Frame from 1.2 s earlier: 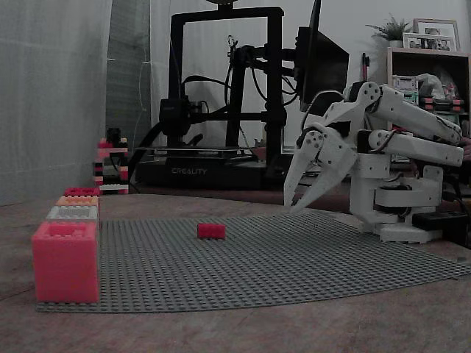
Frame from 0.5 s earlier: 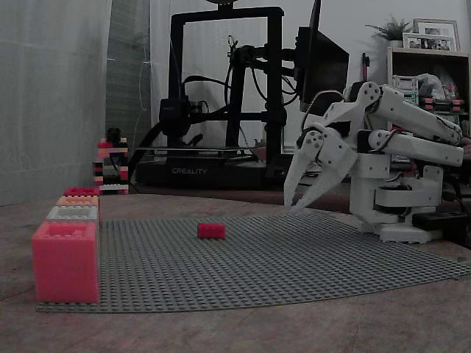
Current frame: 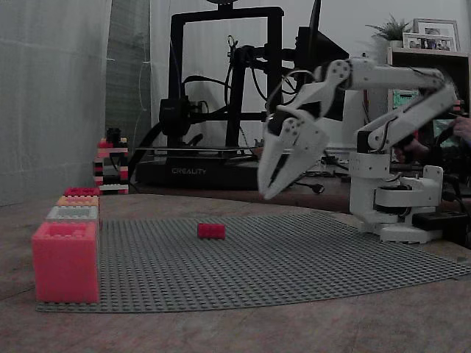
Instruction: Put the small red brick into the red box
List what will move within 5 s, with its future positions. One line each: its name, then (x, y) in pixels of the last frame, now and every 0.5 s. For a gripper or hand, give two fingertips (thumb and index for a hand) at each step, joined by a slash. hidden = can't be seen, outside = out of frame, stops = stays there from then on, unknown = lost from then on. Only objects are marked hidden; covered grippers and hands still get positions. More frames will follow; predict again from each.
small red brick: (211, 231) (211, 231) (211, 231) (203, 225) (189, 216) (174, 207) (107, 172) (93, 171) (85, 181) (77, 189) (77, 189)
human hand on the left: (403, 146)/(400, 159) (395, 149)/(392, 156) (392, 149)/(390, 156) (390, 149)/(388, 155) (388, 147)/(385, 153) (386, 146)/(383, 152) outside (347, 134)/(344, 142) (345, 135)/(343, 144) (363, 132)/(360, 140) (389, 126)/(385, 135)
human hand on the right: (458, 119)/(453, 126) (445, 110)/(439, 118) (439, 107)/(434, 115) (438, 107)/(433, 115) (436, 107)/(431, 115) (435, 107)/(430, 115) (429, 105)/(421, 114) (425, 108)/(416, 117) (424, 109)/(415, 118) (436, 107)/(428, 116) (456, 116)/(450, 125)
gripper: (268, 197)/(268, 197) (226, 205)/(226, 205) (217, 221)/(212, 221) (210, 223)/(201, 224) (214, 235)/(206, 236) (177, 215)/(173, 214) (106, 179)/(103, 175) (93, 174)/(90, 170) (86, 181)/(81, 175) (91, 173)/(91, 173) (186, 163)/(186, 162)

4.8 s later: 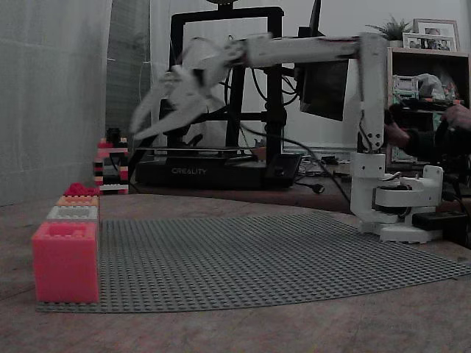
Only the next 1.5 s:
human hand on the right: (452, 107)/(444, 117) (462, 130)/(457, 138) (468, 143)/(465, 150) outside
gripper: (131, 139)/(131, 139) (260, 207)/(260, 207) (291, 213)/(291, 213) (290, 209)/(290, 209)

